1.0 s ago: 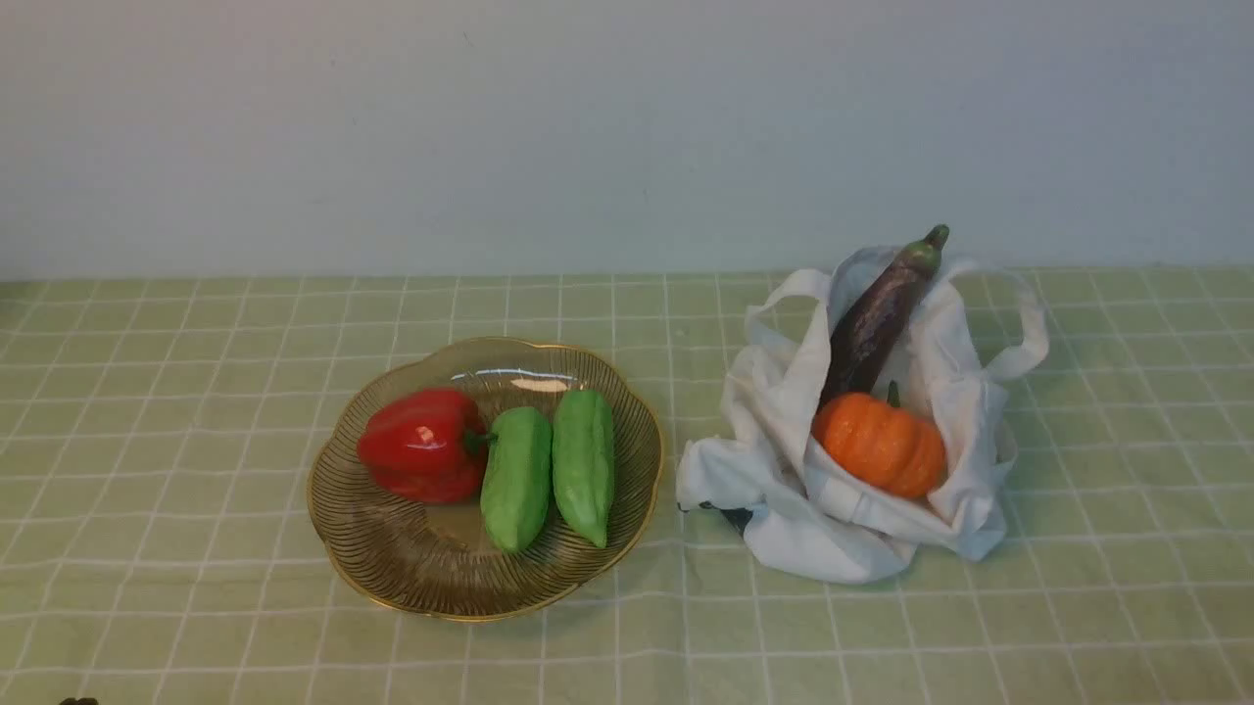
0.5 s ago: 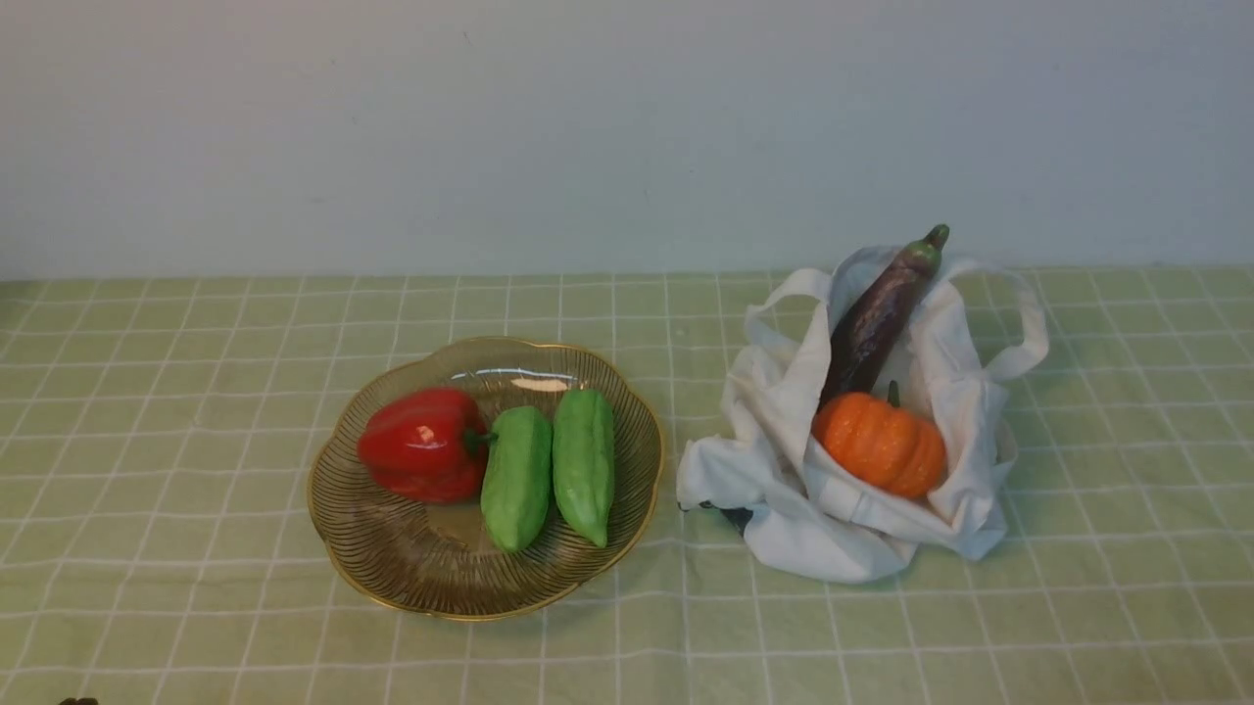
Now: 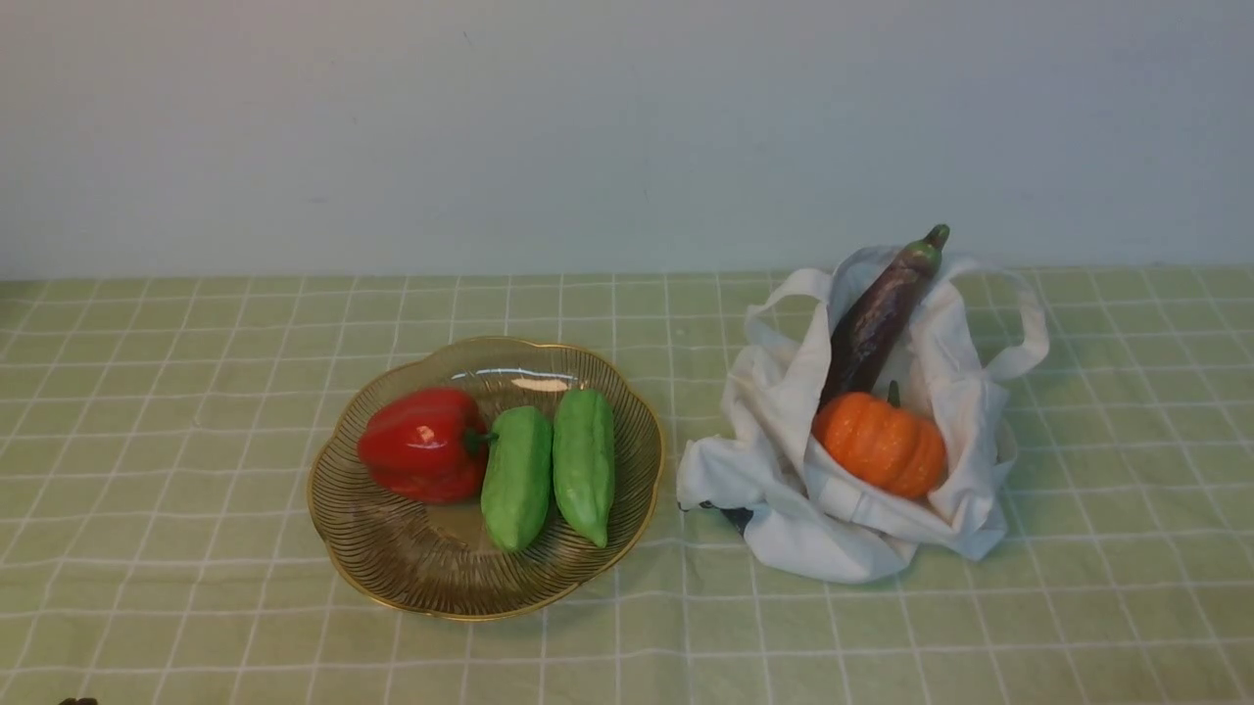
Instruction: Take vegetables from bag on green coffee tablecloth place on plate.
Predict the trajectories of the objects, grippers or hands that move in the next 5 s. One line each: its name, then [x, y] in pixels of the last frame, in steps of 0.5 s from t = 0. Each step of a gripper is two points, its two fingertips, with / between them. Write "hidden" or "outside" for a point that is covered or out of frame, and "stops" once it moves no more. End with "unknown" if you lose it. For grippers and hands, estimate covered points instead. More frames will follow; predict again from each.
purple eggplant: [876, 323] [876, 323] [876, 323] [876, 323] [876, 323] [876, 323] [888, 302] [907, 266] [795, 284] [536, 402] [438, 492]
robot's right gripper: outside outside outside outside [1139, 245]/[1141, 245] [916, 205]/[961, 203] [907, 228]/[978, 226] [926, 232]/[941, 232] [947, 57]/[965, 60] [529, 325]/[545, 322] [454, 367]/[482, 358]

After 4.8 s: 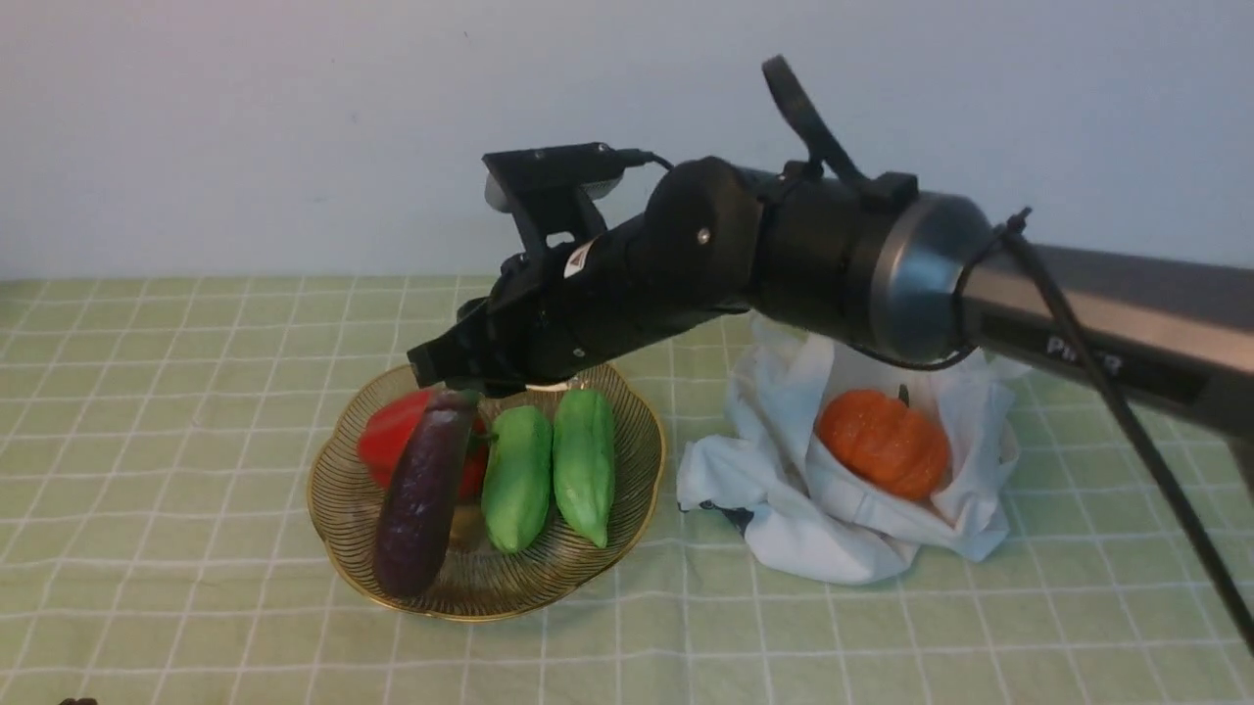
purple eggplant: [425, 492] [458, 493] stops
robot's right gripper: [456, 367]/[472, 363] [469, 396]/[536, 368] [665, 139]/[720, 111] outside outside outside outside outside outside stops

